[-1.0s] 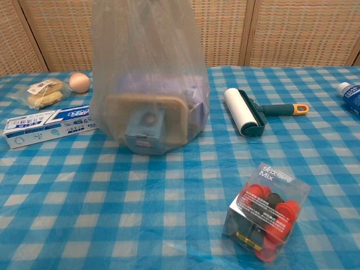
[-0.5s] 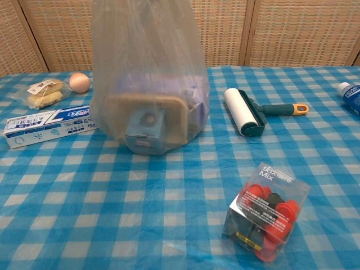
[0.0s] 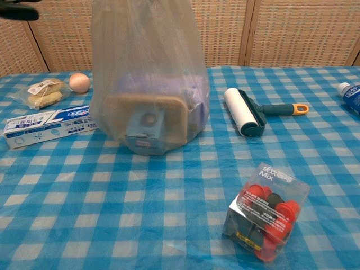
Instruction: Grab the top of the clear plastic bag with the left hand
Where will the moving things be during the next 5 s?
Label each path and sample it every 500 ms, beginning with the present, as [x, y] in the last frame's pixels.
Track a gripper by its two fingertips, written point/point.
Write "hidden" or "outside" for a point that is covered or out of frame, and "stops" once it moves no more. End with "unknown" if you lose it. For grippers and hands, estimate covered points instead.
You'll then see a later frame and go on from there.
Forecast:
clear plastic bag with groceries: [148, 76] [148, 76] [152, 76] [155, 77] [161, 79] [166, 78] [164, 77] [166, 74] [162, 75] [156, 77] [147, 74]
left gripper: [38, 15]/[41, 0] [126, 1]/[123, 0] outside outside outside [228, 1]/[226, 0] [195, 0]/[193, 0] outside outside [179, 5]/[179, 0] [151, 4]/[152, 0]

